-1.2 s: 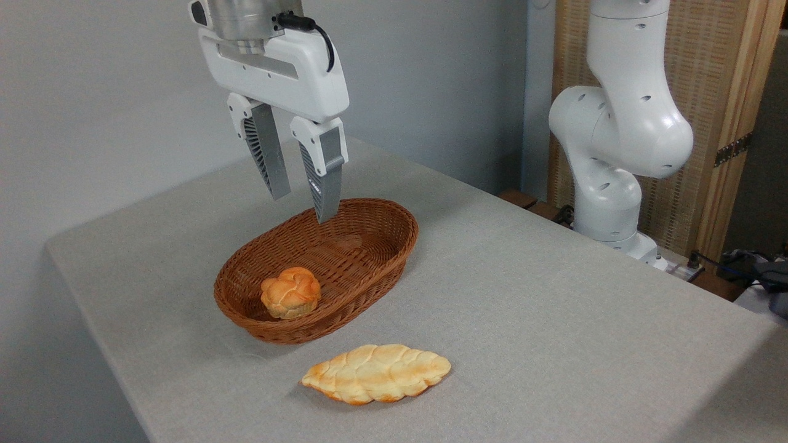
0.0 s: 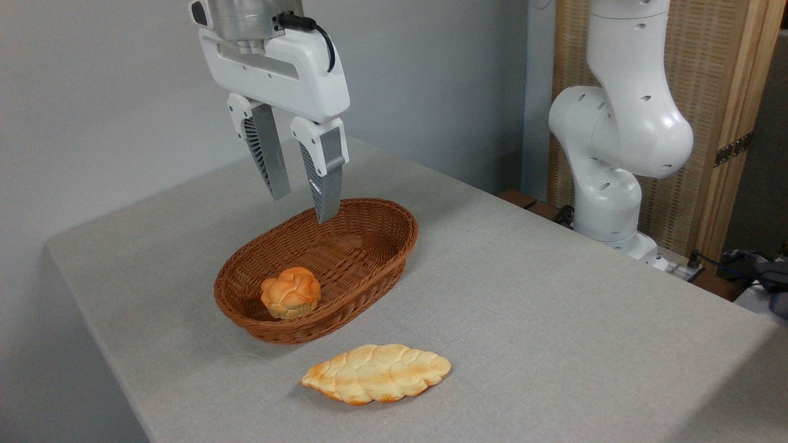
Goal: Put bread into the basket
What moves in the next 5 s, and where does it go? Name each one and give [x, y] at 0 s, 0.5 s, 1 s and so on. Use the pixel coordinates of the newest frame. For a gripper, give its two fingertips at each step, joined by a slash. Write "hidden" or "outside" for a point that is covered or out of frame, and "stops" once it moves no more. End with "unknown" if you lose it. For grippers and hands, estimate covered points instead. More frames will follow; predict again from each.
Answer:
long pale bread pastry: [377, 373] [377, 373] [377, 373] [377, 373] [377, 373] [377, 374] [367, 378] [361, 380] [362, 379] [363, 378] [366, 346]
robot gripper: [281, 197]/[325, 221] [279, 202]/[322, 227] [312, 230]/[346, 263] [353, 274]/[376, 314] [384, 320]/[396, 363] [401, 354]/[415, 400] [378, 356]/[385, 402] [364, 358]/[367, 402] [364, 360]/[366, 399] [365, 363]/[367, 394] [368, 336]/[372, 358]

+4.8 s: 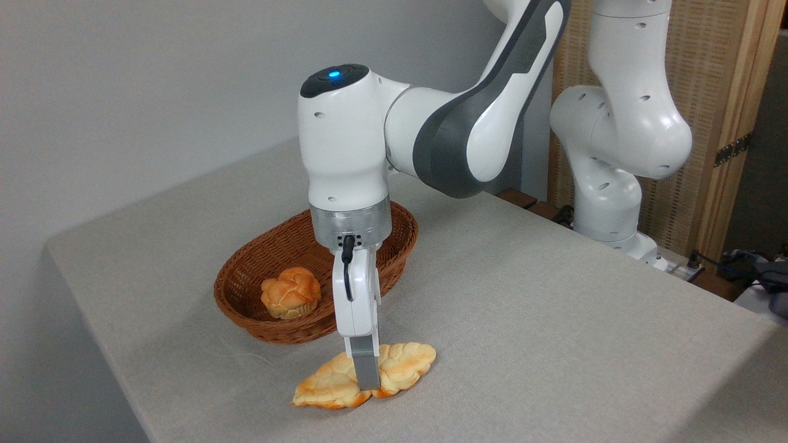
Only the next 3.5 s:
long pale bread pastry: [364, 375] [368, 302] [353, 273] [338, 244] [330, 235] [334, 255] stops
robot gripper: [367, 365]/[369, 389] [371, 293]/[376, 311] [354, 264]/[361, 281] [337, 236]/[347, 251] [324, 216]/[339, 234] [314, 207]/[339, 236] [294, 185]/[332, 215] [282, 186]/[324, 209]

